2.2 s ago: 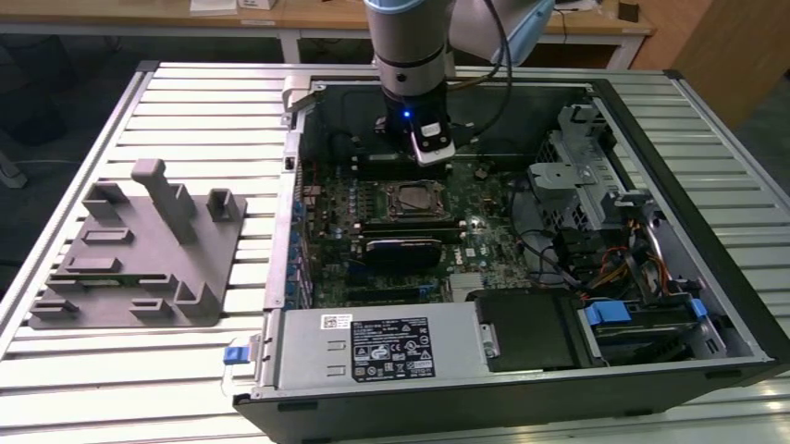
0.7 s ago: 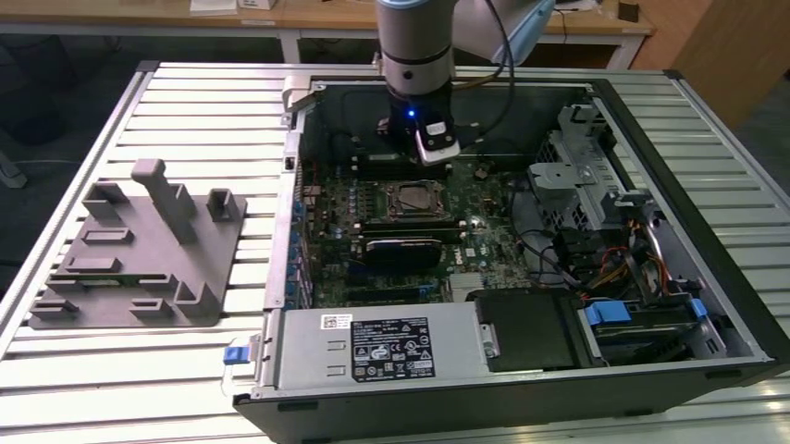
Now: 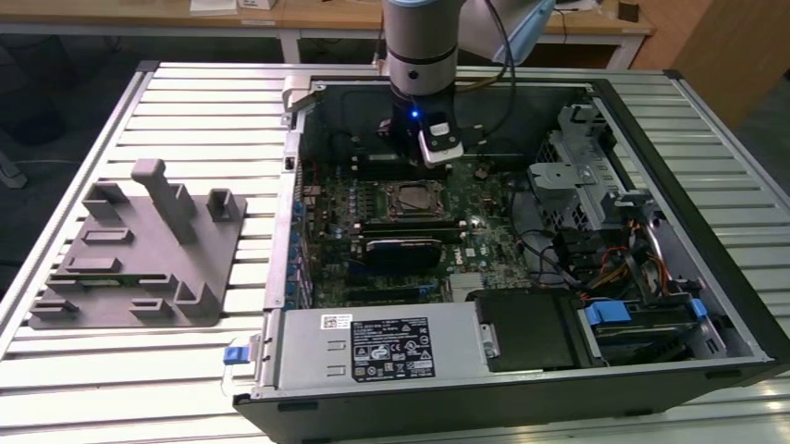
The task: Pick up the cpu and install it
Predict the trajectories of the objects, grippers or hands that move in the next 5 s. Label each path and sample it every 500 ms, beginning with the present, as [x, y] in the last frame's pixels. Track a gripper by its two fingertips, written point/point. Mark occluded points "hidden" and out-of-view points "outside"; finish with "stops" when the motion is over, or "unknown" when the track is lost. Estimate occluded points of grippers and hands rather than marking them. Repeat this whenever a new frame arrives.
gripper: [423, 174]/[423, 174] [423, 177]/[422, 177] [422, 182]/[421, 182] [420, 186]/[420, 186] [419, 191]/[419, 191] [420, 196]/[419, 196] [420, 196]/[419, 196] [420, 195]/[419, 195] [421, 190]/[420, 190] stops

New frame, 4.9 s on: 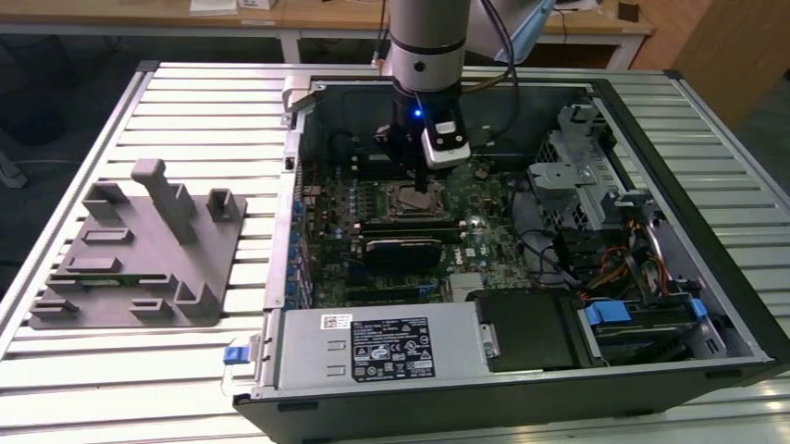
gripper: [421, 188]/[420, 188] [421, 188]/[420, 188] [421, 187]/[421, 187] [421, 184]/[421, 184] [421, 184]/[421, 184] [422, 186]/[421, 186] [422, 189]/[422, 189] [423, 192]/[422, 192] [423, 198]/[423, 198] [424, 203]/[423, 203] [422, 206]/[421, 206]

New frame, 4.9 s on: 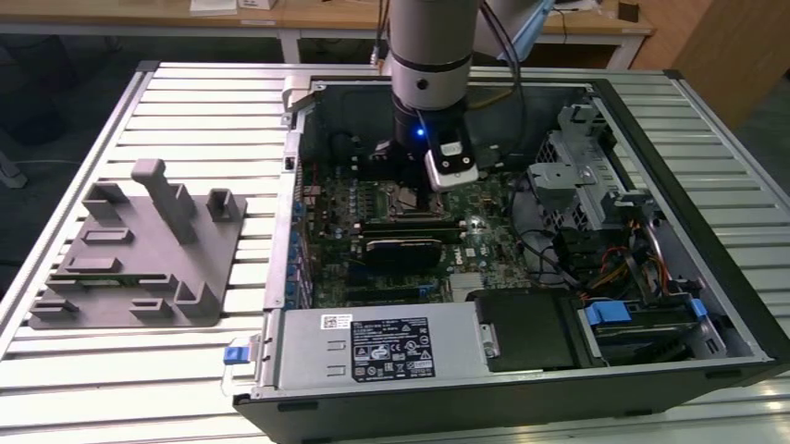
gripper: [422, 206]/[422, 206] [420, 207]/[420, 207] [419, 208]/[418, 208] [418, 209]/[417, 209] [414, 211]/[413, 211] [406, 212]/[405, 212] [404, 212]/[404, 212] [404, 213]/[403, 213] [403, 216]/[403, 216] stops

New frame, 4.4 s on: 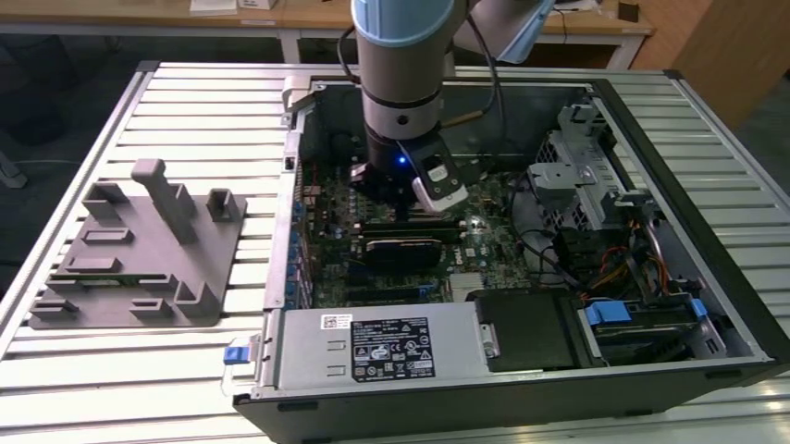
gripper: [401, 215]/[400, 215] [398, 216]/[398, 216] [397, 219]/[396, 219] [395, 219]/[394, 219] [392, 217]/[392, 217] [392, 217]/[392, 217] [390, 217]/[390, 217] [388, 215]/[388, 215] stops

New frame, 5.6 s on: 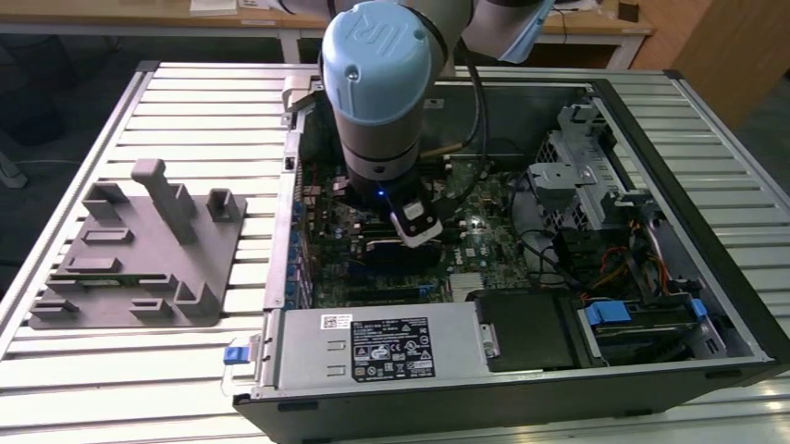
gripper: [384, 213]/[384, 213] [384, 214]/[384, 214] [384, 214]/[384, 214] [384, 213]/[384, 213] [384, 208]/[384, 208] [385, 205]/[385, 205] [386, 208]/[386, 208] [391, 210]/[390, 210] [395, 209]/[395, 209] [398, 205]/[398, 205] [402, 201]/[402, 201]

